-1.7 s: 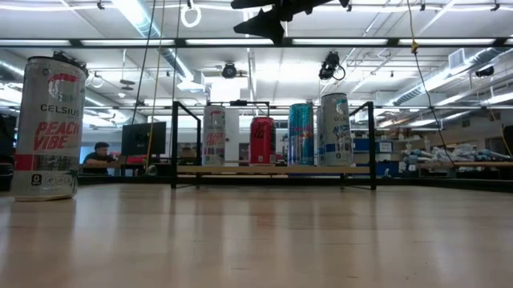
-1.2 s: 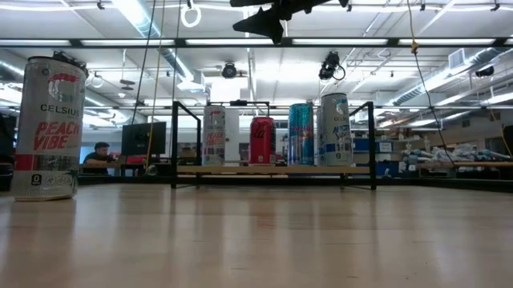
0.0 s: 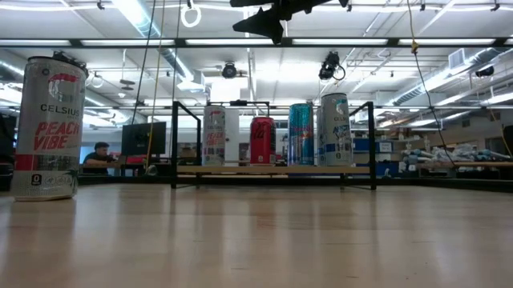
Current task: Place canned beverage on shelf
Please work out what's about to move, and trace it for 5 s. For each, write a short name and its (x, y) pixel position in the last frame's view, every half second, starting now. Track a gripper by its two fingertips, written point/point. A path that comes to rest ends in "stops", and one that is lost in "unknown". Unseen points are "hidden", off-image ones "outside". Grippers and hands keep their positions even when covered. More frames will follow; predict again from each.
red Coca-Cola can: hidden hidden (40, 68) (112, 92) (168, 89) (212, 71) (220, 89) (218, 105) (217, 118) (216, 130) (217, 131)
white Celsius Peach Vibe can: (50, 129) (50, 129) (50, 129) (53, 129) (67, 132) stops
robot's left gripper: outside outside (6, 47)/outside (107, 80)/(140, 25) (149, 87)/(182, 40) (201, 58)/(227, 23) (204, 85)/(230, 63) (203, 95)/(226, 77) (208, 107)/(232, 92) (205, 120)/(230, 108) (203, 123)/(228, 112)
robot's right gripper: (232, 5)/(234, 29) (232, 5)/(234, 29) (232, 5)/(234, 29) (228, 4)/(233, 26) outside outside outside outside outside outside outside

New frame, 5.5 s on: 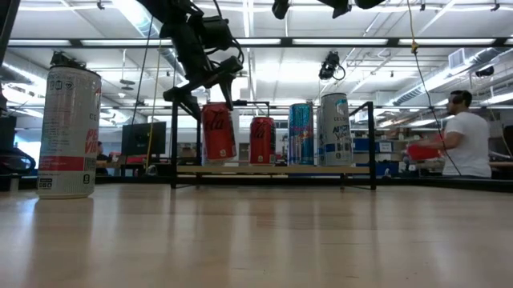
robot's left gripper: (206, 123)/(231, 111) (206, 123)/(232, 111) (206, 123)/(232, 111) (210, 122)/(235, 109) (204, 123)/(229, 112) (205, 123)/(231, 111) (204, 121)/(233, 107) (197, 90)/(223, 71) (180, 57)/(201, 33) (179, 37)/(193, 7) (177, 38)/(192, 7)
robot's right gripper: outside outside outside outside outside outside outside outside outside outside outside/(258, 21)

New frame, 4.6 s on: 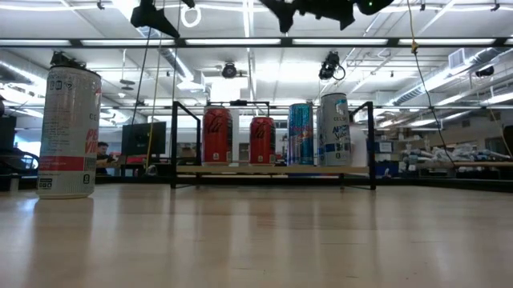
red Coca-Cola can: (217, 136) (217, 136) (217, 136) (217, 136) (217, 136) (217, 136) (218, 136) (220, 136) (221, 136) (234, 136) (251, 137)
robot's right gripper: outside outside/(257, 15) outside/(257, 21) (245, 16)/(244, 32) (219, 64)/(219, 74) (210, 96)/(214, 102) (212, 103)/(216, 109) (213, 108)/(218, 114) (217, 111)/(222, 117) (233, 109)/(236, 116) (250, 114)/(253, 119)

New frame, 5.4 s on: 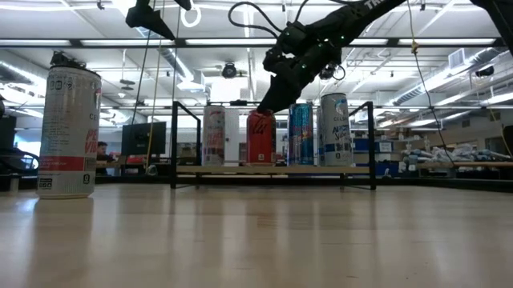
white Celsius Peach Vibe can: (70, 132) (70, 132) (70, 132) (70, 132) (70, 132) (70, 132) (70, 132) (71, 132) (88, 134) (113, 140) (155, 162)
robot's left gripper: (174, 40)/(189, 12) (174, 40)/(190, 12) (169, 43)/(185, 16) (157, 52)/(174, 27) (133, 46)/(149, 22) (69, 29)/outside (14, 42)/(36, 15) (15, 87)/(47, 78) (19, 112)/(55, 111) (38, 134)/(74, 137) (33, 136)/(67, 139)
robot's right gripper: (261, 115)/(264, 120) (261, 114)/(263, 120) (258, 97)/(262, 104) (248, 68)/(247, 83) (242, 29)/(229, 54) (235, 15)/(220, 44) (227, 1)/(213, 33) outside/(210, 30) outside/(210, 30) outside/(210, 31) (240, 25)/(228, 54)

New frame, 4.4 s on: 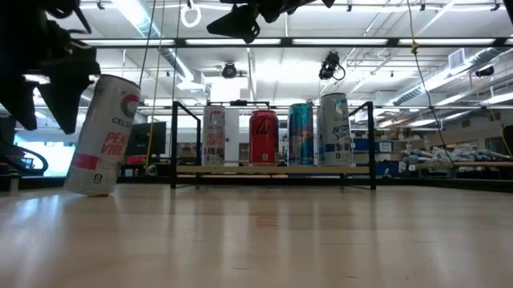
white Celsius Peach Vibe can: (104, 136) (147, 157) (180, 174) stops
robot's left gripper: (34, 128)/(72, 132) (33, 136)/(69, 139) (34, 136)/(67, 138) (99, 133)/(128, 120) (134, 129)/(162, 110) (142, 153)/(169, 141) (142, 168)/(169, 162) (143, 169)/(170, 161) (141, 173)/(167, 164) (159, 169)/(185, 155) (147, 195)/(168, 192)
robot's right gripper: outside/(210, 30) (233, 20)/(222, 48) (254, 47)/(239, 74) (246, 90)/(236, 108) (249, 115)/(244, 128) stops

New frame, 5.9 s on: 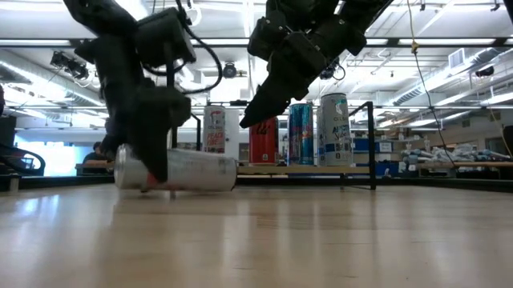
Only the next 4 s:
white Celsius Peach Vibe can: (175, 169) (193, 98) (211, 28) hidden hidden hidden hidden hidden hidden
robot's left gripper: (148, 190)/(162, 181) (179, 142)/(190, 115) (239, 37)/outside outside outside outside outside outside outside
robot's right gripper: (249, 114)/(243, 127) (256, 41)/(241, 71) outside outside outside outside outside outside outside

